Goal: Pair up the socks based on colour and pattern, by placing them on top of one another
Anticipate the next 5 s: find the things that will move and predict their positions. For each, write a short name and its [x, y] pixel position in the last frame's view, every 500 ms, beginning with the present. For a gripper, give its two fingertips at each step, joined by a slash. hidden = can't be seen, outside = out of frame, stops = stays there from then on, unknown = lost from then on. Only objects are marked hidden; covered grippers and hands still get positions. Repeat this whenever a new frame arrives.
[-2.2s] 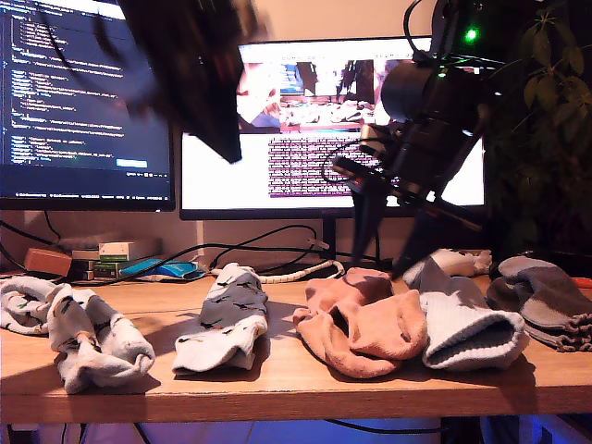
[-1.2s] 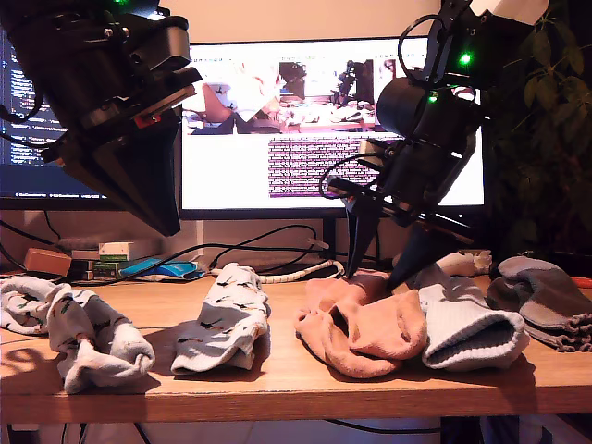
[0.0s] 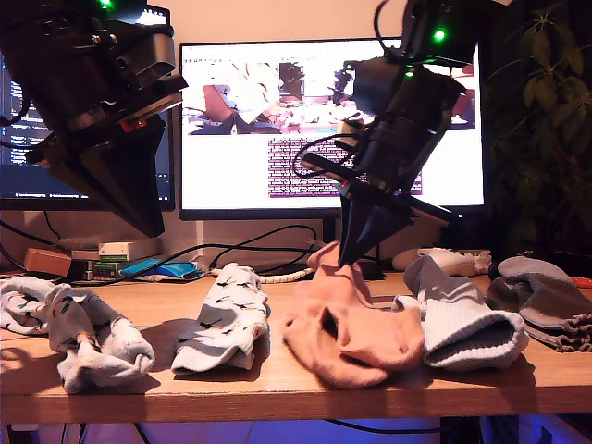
orange sock: [359, 312] [346, 309] [346, 316] stops
white bird-patterned sock: [77, 331] [77, 331] [77, 331] [77, 331] [77, 331] [83, 336] [82, 334] [127, 268] [159, 182] [179, 115] [200, 56]
left gripper: [153, 237]/[163, 232] [152, 238]/[162, 233] [136, 242]/[148, 238] [65, 253]/[79, 249] [16, 271]/[88, 258] [35, 333]/[112, 326] [68, 310]/[99, 308] [131, 223]/[141, 220] [168, 125]/[176, 121] [183, 59]/[191, 56] [191, 10]/[200, 9]
right gripper: [339, 265]/[347, 266] [320, 258]/[327, 259] [303, 258]/[333, 265] [352, 167]/[359, 169] [355, 155]/[362, 157] [354, 154]/[361, 156] [357, 155]/[363, 157] [358, 155]/[364, 157] [314, 118]/[324, 129] [270, 82]/[285, 101] [232, 53]/[254, 79]

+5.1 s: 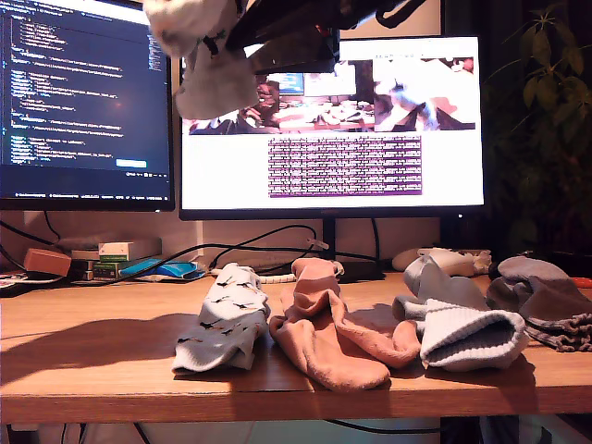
white bird-patterned sock: [204, 44] [208, 19] [186, 43] [143, 107] [174, 210] [191, 261] [195, 285] [196, 297] [199, 309] stops
left gripper: [192, 0]/[202, 0] outside outside [170, 60]/[179, 56] [208, 169]/[217, 162] [229, 223]/[237, 218] [227, 252]/[237, 247] [224, 271]/[233, 266] [219, 294]/[239, 288] [195, 290]/[256, 273] [185, 284]/[248, 266]
right gripper: [225, 47]/[248, 74] [232, 54]/[239, 61] [253, 91]/[259, 97] [249, 94]/[254, 101] [247, 147]/[252, 155] [253, 167]/[258, 175] [255, 210]/[260, 217] [257, 234]/[262, 241] [256, 241]/[261, 250] [256, 246]/[261, 261] [271, 233]/[276, 244]

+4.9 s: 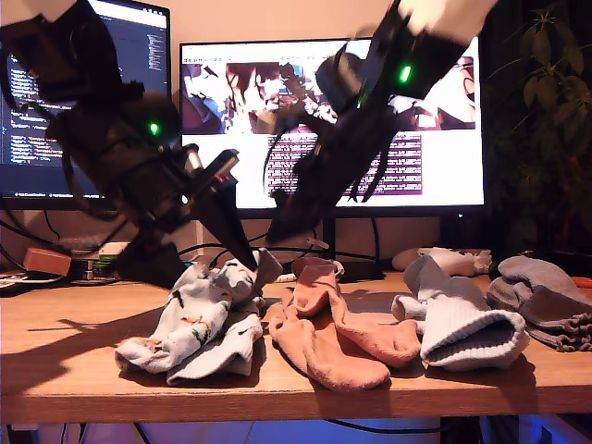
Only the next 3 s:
left gripper: [187, 290]/[255, 271] [176, 259]/[219, 245] [180, 212]/[199, 206] [157, 150]/[166, 145] [91, 96]/[99, 91] outside outside
right gripper: [266, 233]/[271, 245] [290, 232]/[297, 239] [329, 177]/[336, 180] [354, 142]/[361, 144] outside outside outside

